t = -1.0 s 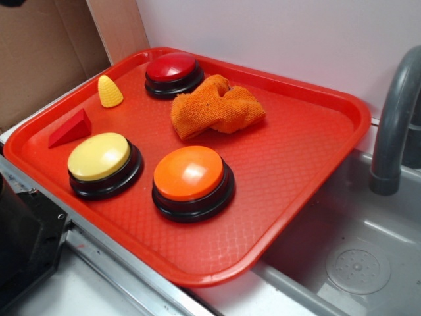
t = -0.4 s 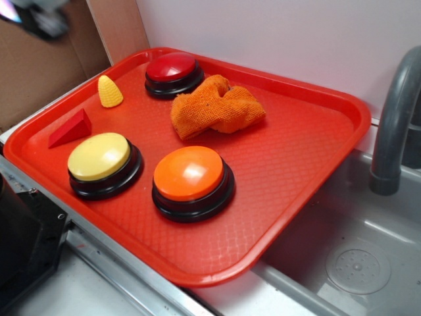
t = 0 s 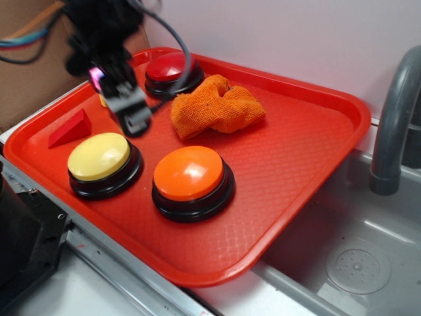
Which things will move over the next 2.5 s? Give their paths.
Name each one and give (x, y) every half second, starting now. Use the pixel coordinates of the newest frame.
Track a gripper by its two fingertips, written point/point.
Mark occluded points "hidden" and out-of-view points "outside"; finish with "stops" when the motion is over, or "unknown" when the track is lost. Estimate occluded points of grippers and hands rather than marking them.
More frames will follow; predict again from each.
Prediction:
robot's right gripper: (111, 89)/(134, 121) (163, 130)/(180, 164) (195, 141)/(213, 176) (178, 119)/(195, 155) (163, 110)/(183, 140) (152, 103)/(172, 129)

